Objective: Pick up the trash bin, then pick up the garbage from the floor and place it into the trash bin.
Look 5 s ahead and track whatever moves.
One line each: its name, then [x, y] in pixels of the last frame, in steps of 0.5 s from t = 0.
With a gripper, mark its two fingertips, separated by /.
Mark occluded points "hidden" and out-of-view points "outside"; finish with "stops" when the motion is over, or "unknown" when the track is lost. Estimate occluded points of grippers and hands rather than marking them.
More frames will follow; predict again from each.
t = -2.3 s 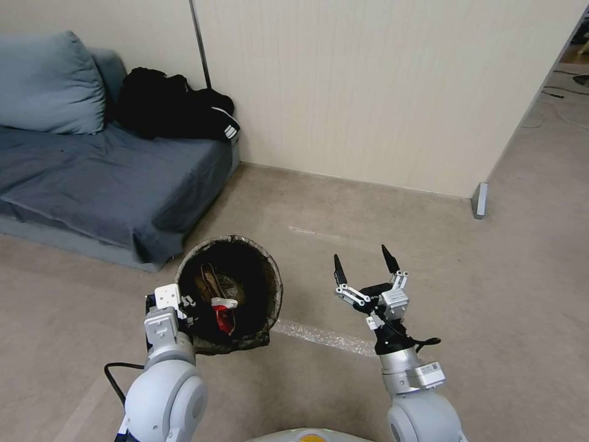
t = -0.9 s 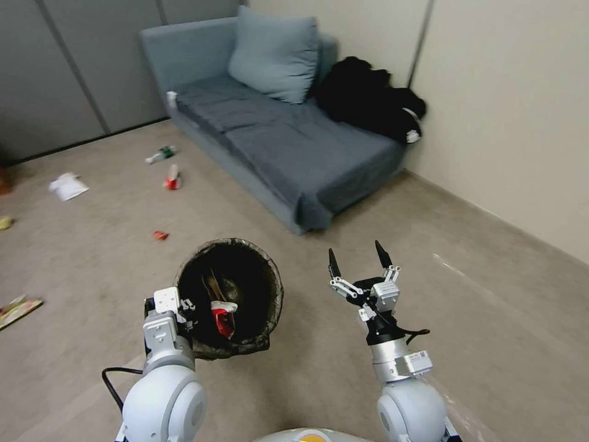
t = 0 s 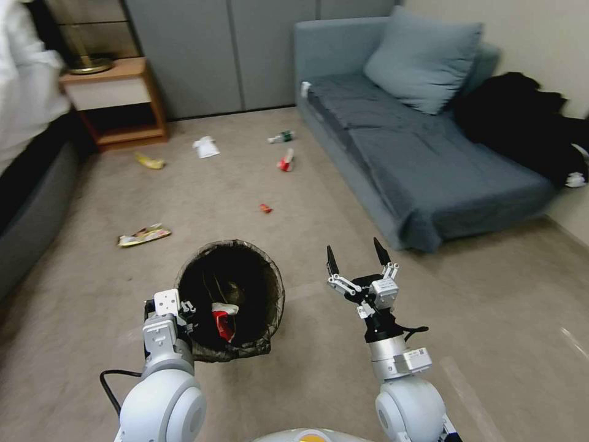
small red snack wrapper: [265, 208] [293, 207] [305, 206] [305, 210] [304, 223] [304, 241] [305, 262] [306, 281] [307, 299] stops
crushed red and white paper cup: [286, 161] [317, 162] [329, 162] [330, 165] [331, 174] [331, 185] [334, 200] [337, 212] [339, 223] stops
robot's right gripper: [374, 240]/[330, 248] [374, 241]/[329, 249] [376, 238]/[332, 246] [377, 238]/[333, 246] [377, 239]/[332, 247] [376, 238]/[332, 247] [376, 239]/[331, 247] [376, 238]/[331, 247] [374, 235]/[329, 244] [361, 232]/[317, 244] [329, 249]/[294, 261]

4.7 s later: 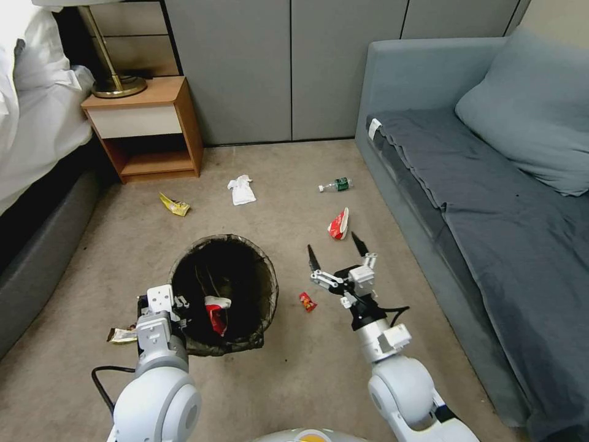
robot's right gripper: [348, 236]/[308, 248] [322, 266]/[291, 277] [322, 287]/[295, 299] [327, 295]/[301, 306] [330, 300]/[304, 312] [326, 296]/[303, 308] [322, 300]/[303, 310] [321, 302]/[306, 311] [315, 304]/[313, 305] [315, 302]/[311, 305] [317, 300]/[308, 305]

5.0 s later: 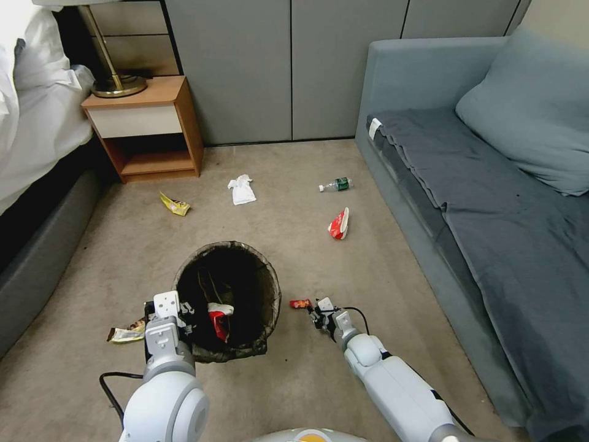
black-lined trash bin: [226, 302] [226, 302] [226, 301] [225, 301] [225, 301] [229, 304] [232, 306] [235, 306] [237, 306] stops
small red snack wrapper: [301, 304] [302, 301] [302, 299] [306, 287] [315, 253] [310, 213] [265, 246] [244, 277] [240, 290] [239, 308] [237, 325]
robot's left gripper: [173, 294]/[174, 294] [173, 294]/[173, 294] [173, 293]/[173, 293] [172, 292]/[172, 292] [170, 293]/[170, 293] [177, 296]/[177, 295] [182, 297]/[182, 297] [184, 296]/[185, 296] stops
robot's right gripper: [317, 300]/[308, 305] [311, 299]/[311, 299] [311, 298]/[311, 298] [316, 288]/[316, 288] [332, 255]/[332, 255] [325, 208]/[324, 209] [272, 255]/[272, 255] [256, 277]/[255, 277] [257, 283]/[249, 290] [271, 287]/[245, 311] [286, 300]/[252, 325]

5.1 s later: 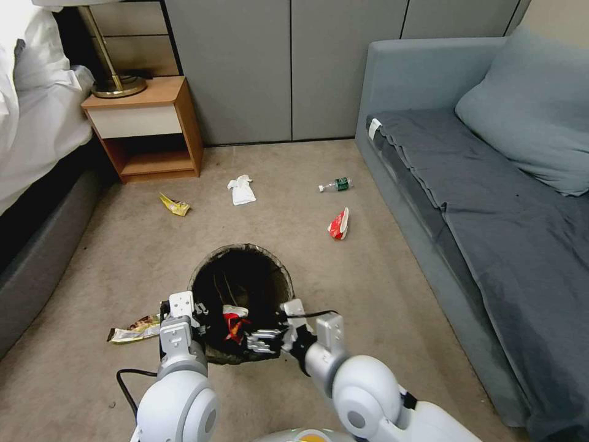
small red snack wrapper: [237, 329] [241, 326] [245, 324] [249, 321] [244, 320] [239, 319] stops
crushed red and white paper cup: [340, 225] [340, 225] [340, 225] [340, 225] [340, 225] [340, 225] [340, 225] [340, 225] [340, 226] [343, 246] [345, 267]
robot's right gripper: [285, 305]/[248, 324] [287, 307]/[248, 314] [289, 302]/[251, 301] [306, 301]/[269, 297] [316, 293]/[279, 289] [372, 212]/[324, 216] [448, 240]/[395, 240] [440, 257]/[391, 255] [436, 257]/[386, 257] [431, 254]/[381, 255] [425, 249]/[375, 252]

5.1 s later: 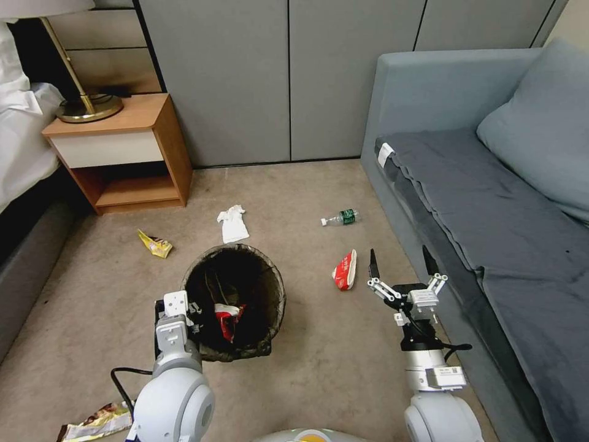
crushed red and white paper cup: [345, 271] [345, 270] [345, 270] [345, 270] [345, 270] [345, 270] [345, 270] [344, 270] [343, 257] [306, 235] [257, 219]
robot's right gripper: [422, 248]/[373, 252] [393, 231]/[348, 237] [367, 238]/[331, 240] [371, 262]/[340, 261] [370, 270]/[341, 269] [366, 265]/[338, 263] [359, 270]/[337, 269] [352, 271]/[346, 271] [347, 268]/[347, 268] [338, 217]/[338, 217] [266, 221]/[265, 221]

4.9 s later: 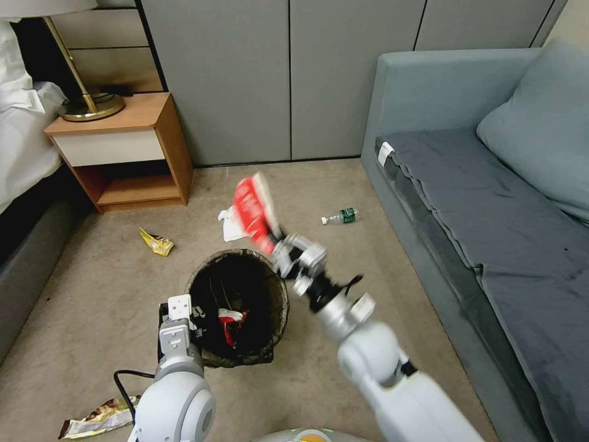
crushed red and white paper cup: [257, 213] [256, 245] [256, 277] [255, 308] [253, 311] [251, 312] [248, 310] stops
robot's right gripper: [274, 212]/[273, 213] [231, 278]/[231, 278] [244, 287]/[244, 288] [255, 282]/[236, 297] [266, 269]/[229, 298] [349, 217]/[301, 228] [393, 247]/[346, 251] [397, 255]/[352, 259] [397, 252]/[351, 255] [396, 250]/[351, 253] [393, 244]/[347, 249]

